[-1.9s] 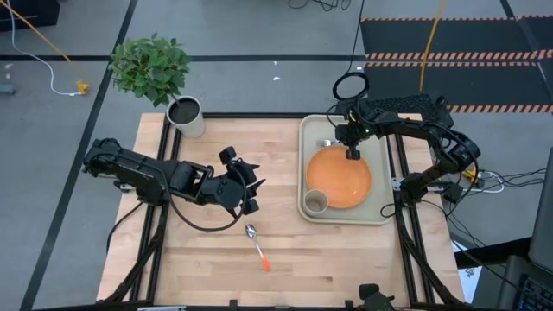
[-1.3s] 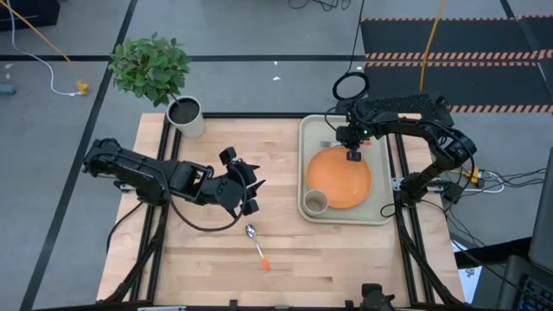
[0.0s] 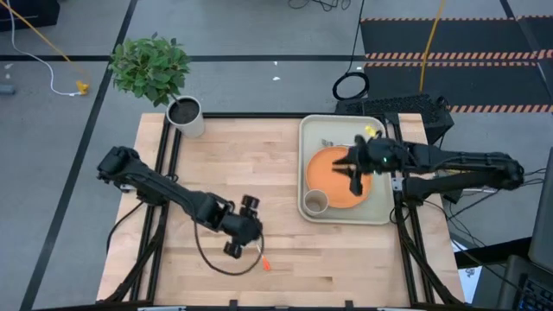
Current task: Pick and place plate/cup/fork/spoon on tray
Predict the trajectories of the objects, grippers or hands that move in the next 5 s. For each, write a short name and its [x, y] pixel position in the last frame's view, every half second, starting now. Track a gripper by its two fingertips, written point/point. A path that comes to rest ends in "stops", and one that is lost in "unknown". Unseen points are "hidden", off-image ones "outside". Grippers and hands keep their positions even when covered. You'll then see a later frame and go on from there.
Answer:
spoon with orange handle: [257, 247] [257, 247] [257, 247] [259, 246] [266, 238] [273, 212] [271, 204] [271, 203] [271, 202] [271, 199] [289, 177]
robot's left gripper: [259, 223]/[255, 235] [259, 242]/[254, 247] [257, 240]/[254, 243] [257, 240]/[255, 243] [263, 231]/[263, 231] [270, 209]/[270, 209] [270, 202]/[270, 202] [269, 201]/[269, 202] [269, 201]/[269, 202] [272, 198]/[272, 206] [266, 175]/[268, 189]
robot's right gripper: [333, 168]/[333, 164] [328, 202]/[327, 196] [327, 200]/[327, 195] [327, 200]/[327, 195] [317, 186]/[317, 181] [296, 189]/[297, 183] [281, 204]/[282, 197] [278, 208]/[280, 198] [279, 203]/[279, 202] [279, 201]/[280, 200] [291, 187]/[291, 187]

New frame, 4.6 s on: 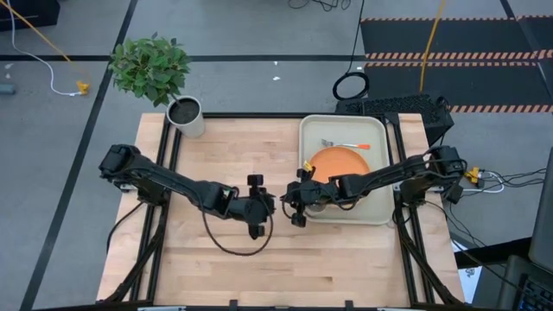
spoon with orange handle: [271, 199] [294, 171] [316, 144] [335, 123] [341, 130] [343, 133] stops
robot's left gripper: [275, 196]/[275, 207] [264, 172]/[266, 185] [269, 151]/[273, 164] [273, 152]/[276, 164] [274, 152]/[277, 164] [275, 153]/[277, 165] [275, 153]/[277, 165] [275, 153]/[277, 165] [275, 153]/[277, 165] [276, 156]/[278, 169] [281, 169]/[282, 181]
robot's right gripper: [280, 199]/[280, 199] [297, 178]/[297, 178] [334, 126]/[334, 126] [335, 124]/[335, 124] [341, 131]/[341, 131] [344, 131]/[344, 131] [349, 131]/[351, 129] [339, 135]/[341, 131] [335, 131]/[336, 129] [327, 142]/[327, 142] [330, 182]/[330, 182]

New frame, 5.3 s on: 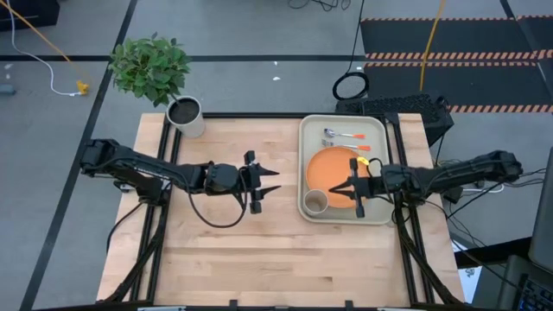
robot's left gripper: [279, 174]/[281, 186] [275, 178]/[275, 182] [267, 174]/[267, 174] [254, 177]/[254, 178] [244, 178]/[244, 179] [235, 179]/[235, 180] [228, 180]/[228, 181] [221, 179]/[221, 180] [218, 181]/[218, 181] stops
robot's right gripper: [329, 190]/[329, 190] [333, 186]/[333, 186] [335, 188]/[335, 188] [341, 194]/[341, 194] [349, 191]/[349, 191] stops

